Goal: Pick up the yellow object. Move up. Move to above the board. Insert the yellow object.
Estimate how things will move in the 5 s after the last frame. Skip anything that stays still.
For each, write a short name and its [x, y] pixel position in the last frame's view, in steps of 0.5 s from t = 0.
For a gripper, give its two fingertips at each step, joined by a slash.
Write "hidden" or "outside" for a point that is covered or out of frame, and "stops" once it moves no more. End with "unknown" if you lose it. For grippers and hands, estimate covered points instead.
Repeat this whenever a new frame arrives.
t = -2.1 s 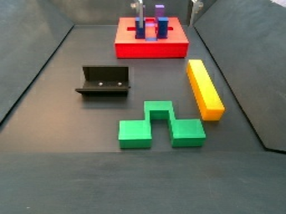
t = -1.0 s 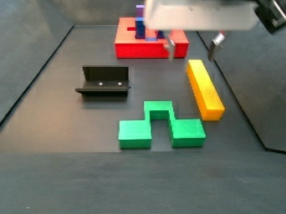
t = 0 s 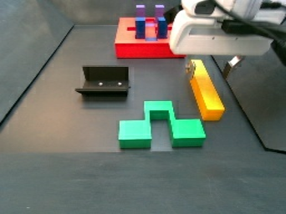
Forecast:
yellow rectangular bar: [205, 90] [205, 90] [205, 90] [206, 90] [209, 90] [210, 88] [211, 86] [218, 70] [250, 23] hidden hidden
gripper: [189, 77]/[222, 78] [189, 85]/[220, 86] [190, 88]/[221, 88] [196, 89]/[215, 89] [198, 89]/[212, 89] [199, 88]/[213, 88] [199, 88]/[213, 88] [204, 73]/[219, 72] [222, 18]/[241, 18] outside outside

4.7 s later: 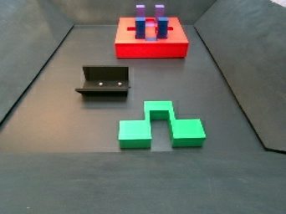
yellow rectangular bar: hidden hidden hidden hidden hidden [148, 1] [150, 5] [150, 7] [149, 9] [150, 9] [153, 10]
gripper: outside outside outside outside outside outside [143, 3]/[155, 3] [143, 5]/[154, 5] [141, 9]/[152, 10] [143, 9]/[154, 10] [146, 11]/[156, 12]

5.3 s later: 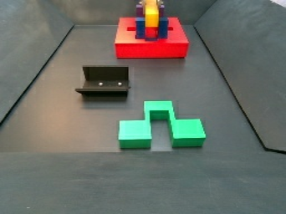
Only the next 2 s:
yellow rectangular bar: [151, 11] [150, 16] [150, 20] [150, 23] [150, 25]
gripper: [144, 12]/[155, 13] [143, 17]/[153, 17] [144, 20]/[155, 20] [143, 24]/[154, 24] [144, 27]/[154, 26]

